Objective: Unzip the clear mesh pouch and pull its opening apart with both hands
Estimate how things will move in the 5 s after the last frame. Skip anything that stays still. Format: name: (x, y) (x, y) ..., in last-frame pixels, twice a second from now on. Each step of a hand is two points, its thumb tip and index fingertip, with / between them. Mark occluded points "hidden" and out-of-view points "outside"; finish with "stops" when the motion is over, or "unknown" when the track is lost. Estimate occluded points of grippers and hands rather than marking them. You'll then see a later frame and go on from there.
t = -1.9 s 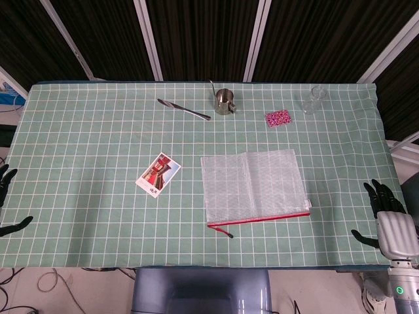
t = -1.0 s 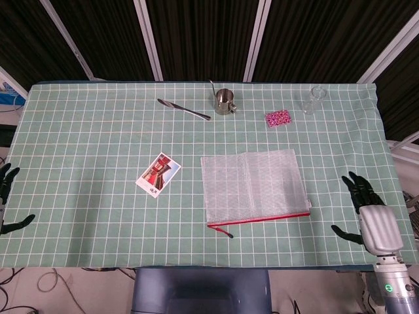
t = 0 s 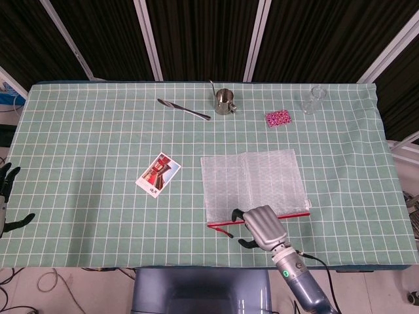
left robot hand: (35, 215)/(20, 168) (35, 215)/(22, 169) (36, 215)/(22, 169) (36, 215)/(22, 169) (36, 215)/(22, 169) (35, 215)/(22, 169) (35, 215)/(22, 168) (44, 209)/(33, 162) (95, 191)/(99, 149) (157, 189)/(170, 162) (191, 196)/(202, 174)
right robot hand: (239, 241)/(234, 220) (228, 239)/(225, 224) (223, 236)/(221, 225) (222, 234)/(222, 226) (224, 234)/(224, 227) (224, 233)/(225, 228) (226, 232)/(226, 228) (224, 224)/(223, 219) (213, 210)/(213, 206) (209, 200)/(209, 195) (210, 196)/(209, 192)

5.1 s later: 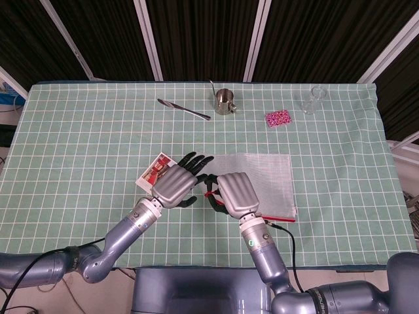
clear mesh pouch with red zipper: (248, 183) (248, 183) (247, 183) (247, 183) (247, 182) (245, 182) (240, 179) (230, 170) (222, 159) (217, 152) (218, 159)
left robot hand: (196, 198)/(207, 177) (202, 196)/(210, 179) (206, 196)/(212, 181) (208, 194)/(212, 184) (208, 190)/(211, 186) (212, 183)/(214, 179) (213, 175)/(215, 171) (196, 160)/(197, 156) (172, 146)/(173, 142) (156, 140)/(157, 136) (152, 146)/(153, 137)
right robot hand: (210, 196)/(209, 191) (213, 195)/(212, 190) (214, 194)/(213, 190) (217, 193)/(217, 189) (225, 192)/(224, 188) (235, 193)/(235, 189) (243, 192)/(243, 188) (261, 186)/(262, 181) (283, 175)/(284, 171) (296, 168)/(297, 164) (299, 169)/(303, 161)

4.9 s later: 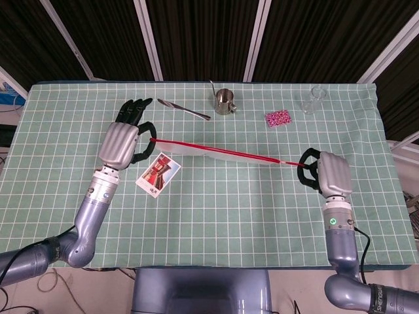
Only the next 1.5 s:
clear mesh pouch with red zipper: (216, 152) (224, 190) stops
left robot hand: (153, 141)/(154, 137) (148, 166)/(152, 133) (102, 189)/(102, 144) (50, 211)/(40, 164)
right robot hand: (300, 167)/(301, 163) (297, 179)/(308, 154) (316, 199)/(330, 150) (352, 218)/(364, 169)

